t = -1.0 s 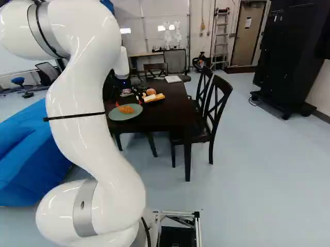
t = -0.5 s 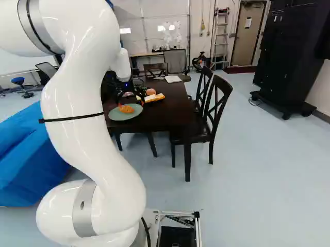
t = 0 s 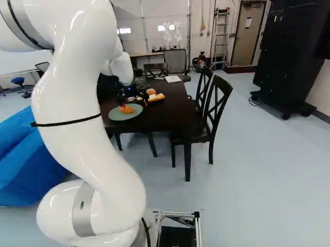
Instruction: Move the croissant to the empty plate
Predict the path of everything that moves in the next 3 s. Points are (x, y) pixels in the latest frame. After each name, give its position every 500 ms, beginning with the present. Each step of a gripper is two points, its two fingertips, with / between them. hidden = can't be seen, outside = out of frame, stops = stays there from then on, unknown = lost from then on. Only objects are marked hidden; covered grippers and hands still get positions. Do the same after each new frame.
black two-finger gripper with red tips: (124, 108)/(146, 105) (128, 110)/(152, 107) (129, 111)/(153, 108) (131, 112)/(155, 109) (130, 113)/(154, 110) (128, 113)/(152, 111) (126, 114)/(151, 111)

